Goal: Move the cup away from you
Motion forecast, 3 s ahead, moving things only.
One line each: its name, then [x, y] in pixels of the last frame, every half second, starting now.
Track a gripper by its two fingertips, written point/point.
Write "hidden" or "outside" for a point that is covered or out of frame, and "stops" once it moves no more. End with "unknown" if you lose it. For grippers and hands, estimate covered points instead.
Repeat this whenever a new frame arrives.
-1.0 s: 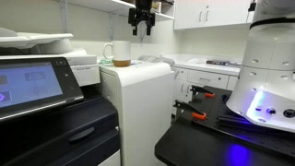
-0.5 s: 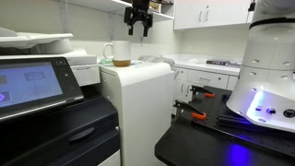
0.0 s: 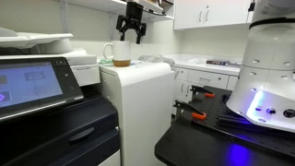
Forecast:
white mug with brown base: [119, 53] [119, 53] [118, 53] [118, 40] [116, 40] [114, 45] [113, 49]
gripper: [137, 44]/[123, 41] [131, 52]/[124, 51] [128, 52]/[126, 51] [126, 40]/[125, 40] [127, 45]/[125, 45] [121, 49]/[119, 49] [124, 44]/[115, 44]

